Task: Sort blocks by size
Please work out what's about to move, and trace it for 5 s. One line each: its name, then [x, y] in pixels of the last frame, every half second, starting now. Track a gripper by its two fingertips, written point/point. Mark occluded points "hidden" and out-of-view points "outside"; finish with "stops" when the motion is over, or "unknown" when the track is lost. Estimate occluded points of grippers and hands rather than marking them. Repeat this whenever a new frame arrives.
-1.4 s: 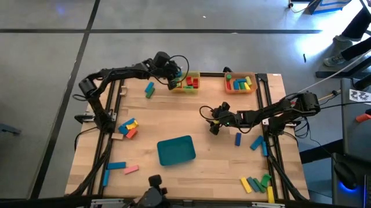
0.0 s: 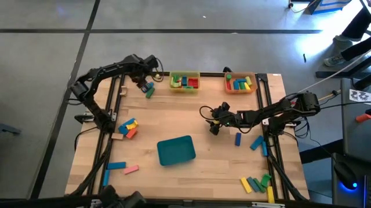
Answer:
wooden arch block: [123, 91] [123, 91] [123, 91] [123, 91] hidden [177, 83] [180, 82] [187, 82] stops
robot's left gripper: [136, 79]/[139, 84] [127, 87]/[130, 91] [123, 93]/[124, 98] [124, 94]/[124, 95] [136, 81]/[136, 82] [171, 76]/[172, 77] [180, 80]/[181, 81] [179, 78]/[181, 83] [171, 83]/[172, 88] [160, 103]/[161, 108] [150, 113]/[150, 118]

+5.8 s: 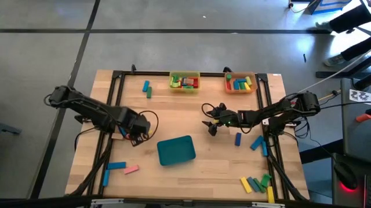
red arch block: [132, 133] hidden hidden hidden [157, 121] [171, 89] [175, 83] [179, 79] [182, 76] stops
robot's left gripper: [134, 130]/[136, 134] [131, 129]/[134, 134] [131, 130]/[135, 135] [136, 131]/[138, 135] [156, 115]/[157, 119] [172, 85]/[174, 90] [178, 75]/[180, 79] [179, 71]/[182, 76] [177, 74]/[180, 81] [152, 97]/[155, 104] [138, 114]/[142, 121]

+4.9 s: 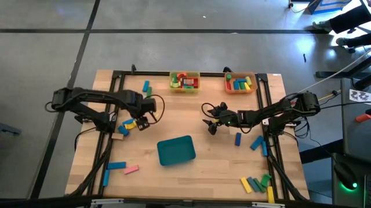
yellow arch block: [131, 125] [131, 125] [131, 125] [131, 125] [142, 121] [163, 106] [174, 88] [180, 75] [179, 76] stops
robot's left gripper: [139, 113]/[143, 120] [135, 117]/[138, 124] [133, 121]/[136, 127] [134, 122]/[136, 126] [140, 121]/[142, 125] [163, 104]/[164, 108] [175, 87]/[177, 91] [176, 72]/[179, 75] [172, 71]/[177, 76] [162, 94]/[165, 102] [146, 118]/[147, 126]

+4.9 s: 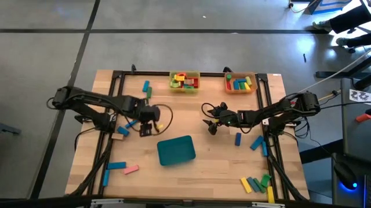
blue arch block: [122, 131] [122, 131] [122, 131] [122, 131] hidden hidden hidden hidden [190, 77] stops
robot's left gripper: [150, 115]/[151, 124] [137, 125]/[135, 134] [126, 128]/[124, 137] [126, 128]/[124, 136] [127, 129]/[127, 134] [132, 129]/[131, 134] [157, 118]/[157, 123] [181, 87]/[182, 92] [190, 77]/[192, 81] [190, 76]/[193, 80] [182, 76]/[185, 83]

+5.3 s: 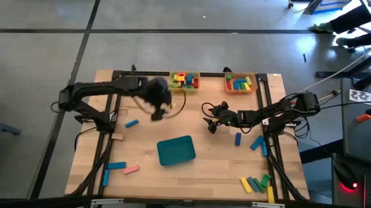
wooden arch block: [117, 136] [117, 136] [117, 136] [117, 136] hidden hidden hidden [179, 98] hidden hidden [193, 84]
robot's left gripper: [169, 104]/[168, 112] [147, 127]/[147, 135] [132, 132]/[131, 140] [122, 132]/[121, 140] [120, 134]/[120, 142] [125, 135]/[125, 139] [147, 126]/[146, 130] [179, 95]/[179, 100] [186, 77]/[187, 81] [185, 74]/[188, 80] [175, 91]/[177, 99]

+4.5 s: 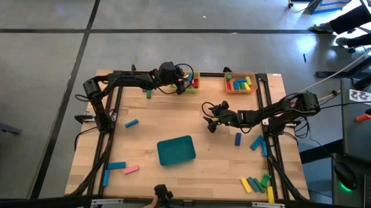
green arch block: [265, 180] [265, 180] [265, 180] [265, 180] [265, 180] hidden [265, 180] [265, 179] [260, 174] hidden hidden
robot's left gripper: [185, 74]/[188, 80] [175, 91]/[177, 99] [165, 123]/[164, 132] stops
robot's right gripper: [204, 117]/[209, 109] [203, 119]/[208, 111] [204, 131]/[207, 122] [223, 153]/[228, 144] [250, 176]/[254, 165] [266, 182]/[269, 171] [267, 179]/[269, 171] [268, 177]/[268, 175] [259, 165]/[260, 164] [229, 134]/[229, 133] [207, 97]/[207, 95]

